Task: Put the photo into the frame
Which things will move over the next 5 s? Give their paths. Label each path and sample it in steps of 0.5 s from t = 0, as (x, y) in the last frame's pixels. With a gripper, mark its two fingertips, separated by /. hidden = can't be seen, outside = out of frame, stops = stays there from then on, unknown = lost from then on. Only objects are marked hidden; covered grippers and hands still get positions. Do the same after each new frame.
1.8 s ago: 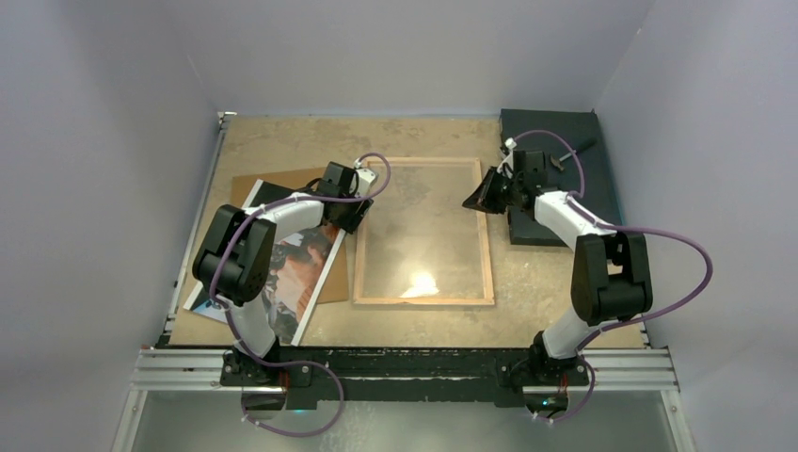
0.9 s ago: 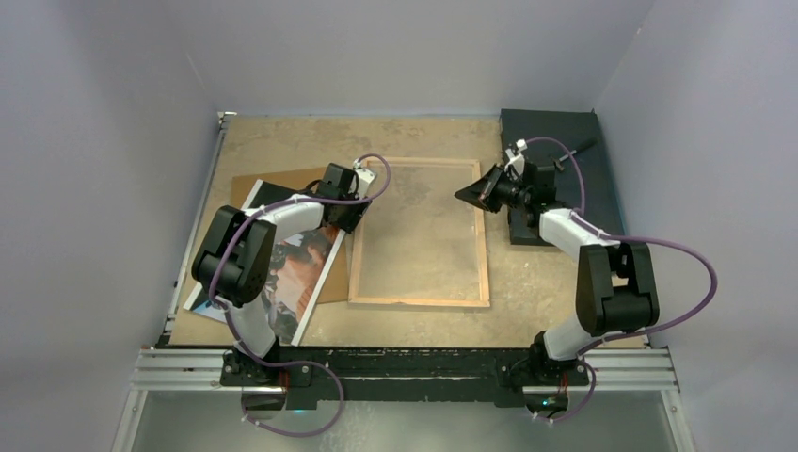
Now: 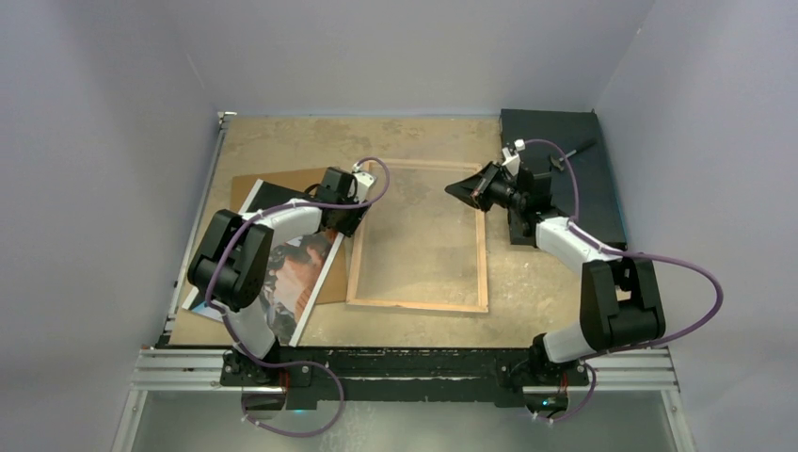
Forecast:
clear glazing sheet: (413, 222) (411, 226) (410, 230) (410, 230) (410, 231) (411, 237) stops
robot's right gripper: (445, 190)/(445, 190) (442, 191)/(442, 191) (447, 204)/(447, 204) (445, 202)/(445, 202) (446, 203)/(446, 203) (452, 212)/(452, 212) (454, 217)/(454, 217) stops

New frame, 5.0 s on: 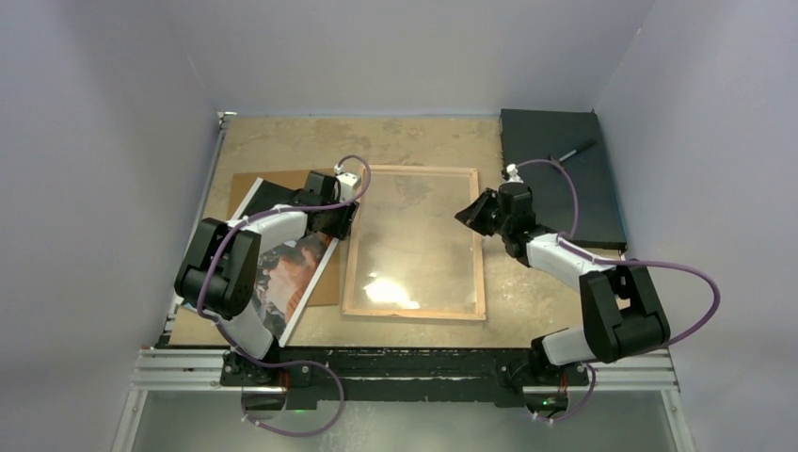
robot's right gripper: (456, 215)/(458, 216) (444, 208)/(467, 219) (440, 210)/(471, 220) (443, 213)/(475, 220) (441, 215)/(474, 221) (450, 212)/(482, 219) (447, 209)/(478, 216) (447, 211)/(477, 219) (440, 214)/(468, 222) (442, 214)/(471, 222) (448, 229)/(473, 234)

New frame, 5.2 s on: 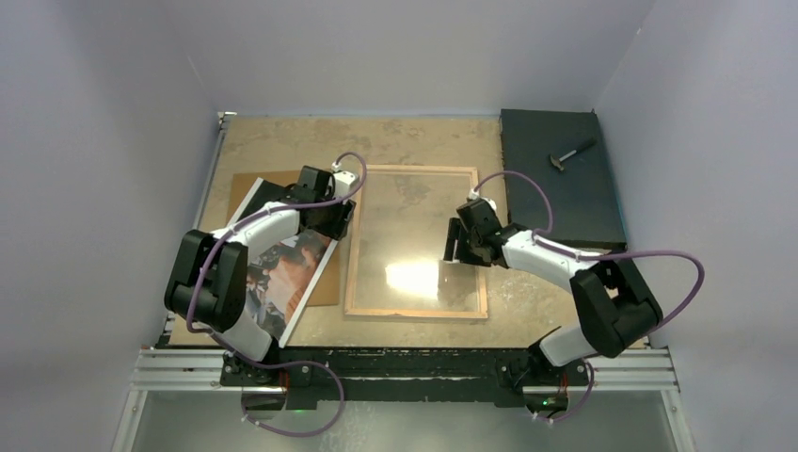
photo print with white back: (271, 256) (271, 256) (271, 256) (271, 256) (271, 256) (272, 255) (272, 255) (275, 254) (292, 237) (376, 127) (407, 233)
robot's left gripper: (331, 226)/(345, 233) (320, 217)/(336, 224) (215, 198)/(245, 204) (196, 227)/(221, 232) (201, 232)/(221, 236) (202, 233)/(221, 236) (203, 232)/(222, 236) (206, 233)/(226, 238) (193, 210)/(228, 215) (189, 193)/(229, 196) (193, 195)/(233, 198)
robot's right gripper: (447, 255)/(470, 259) (437, 241)/(463, 246) (315, 248)/(344, 245) (316, 249)/(346, 250) (320, 229)/(350, 233) (317, 217)/(342, 229) (318, 219)/(339, 231) (318, 216)/(325, 220) (331, 200)/(331, 200) (385, 100)/(385, 100) (368, 237)/(368, 237)

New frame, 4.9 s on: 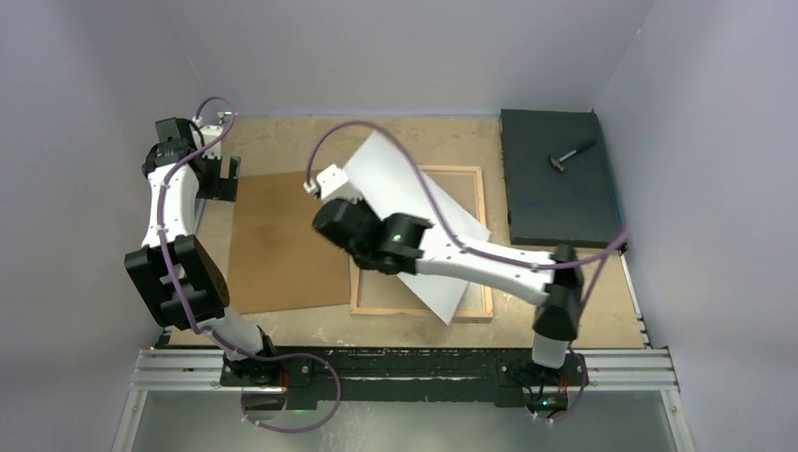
photo print with white back: (410, 225) (398, 256) (395, 247) (387, 250) (388, 250) (388, 250) (388, 250) (387, 249) (386, 254) (385, 262) (383, 273)
robot's left gripper: (193, 194)/(232, 198) (196, 201)/(235, 204) (231, 212)/(267, 218) (281, 227)/(311, 234) (292, 235)/(320, 252) (298, 232)/(324, 255) (294, 236)/(319, 261) (293, 227)/(318, 251) stops
robot's right gripper: (362, 214)/(362, 214) (343, 231)/(343, 231) (319, 207)/(349, 206) (354, 182)/(387, 186) (410, 182)/(438, 186) (396, 195)/(420, 196) (392, 188)/(414, 189) (388, 190)/(408, 192) (394, 201)/(410, 204) (401, 210)/(414, 216) (409, 215)/(416, 221)

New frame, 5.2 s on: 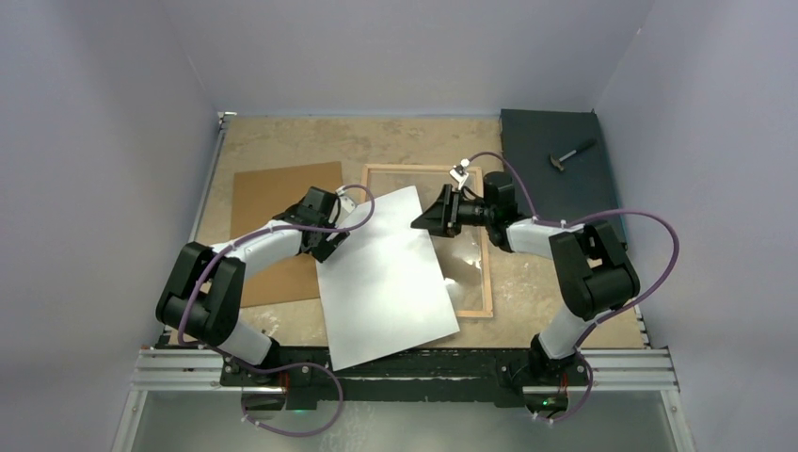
photo print with white back: (383, 273) (386, 266) (407, 237) (420, 237) stops
robot's left gripper: (292, 226)/(318, 249) (295, 204)/(324, 227) (288, 178)/(321, 199) (294, 195)/(325, 216) (294, 202)/(325, 222) (294, 202)/(325, 223) (294, 202)/(325, 222) (237, 196)/(273, 210) (174, 225)/(210, 233) (181, 230)/(214, 237) (189, 227)/(222, 233)
robot's right gripper: (412, 224)/(417, 229) (418, 223)/(418, 223) (452, 206)/(452, 206) (467, 211)/(467, 211) (465, 198)/(465, 198) (461, 213)/(461, 213) (461, 207)/(490, 215) (399, 201)/(432, 202) (324, 210)/(356, 208) (319, 216)/(350, 215) (309, 220)/(340, 221)

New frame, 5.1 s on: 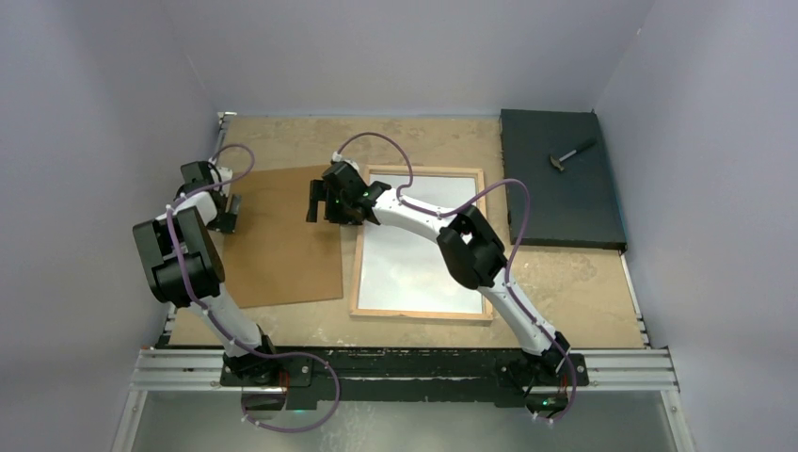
brown backing board: (282, 235) (281, 234) (279, 230) (290, 227) (319, 229) (332, 235) (333, 235) (333, 235) (333, 235) (331, 234) (322, 231)
robot's left gripper: (193, 226)/(225, 231) (218, 228)/(228, 230) (229, 221)/(233, 222) (242, 218)/(246, 219) (273, 215)/(276, 216) (280, 218)/(283, 220) (280, 219)/(283, 220) (280, 219)/(283, 220) (281, 219)/(283, 220) (280, 220)/(282, 221) (274, 224)/(291, 232)
robot's right gripper: (309, 220)/(340, 222) (308, 219)/(338, 223) (309, 220)/(337, 230) (318, 206)/(344, 218) (352, 209)/(377, 224) (362, 218)/(386, 232) (370, 219)/(395, 230) (375, 227)/(396, 236) (373, 228)/(389, 235) (375, 228)/(382, 232) (372, 219)/(372, 219)

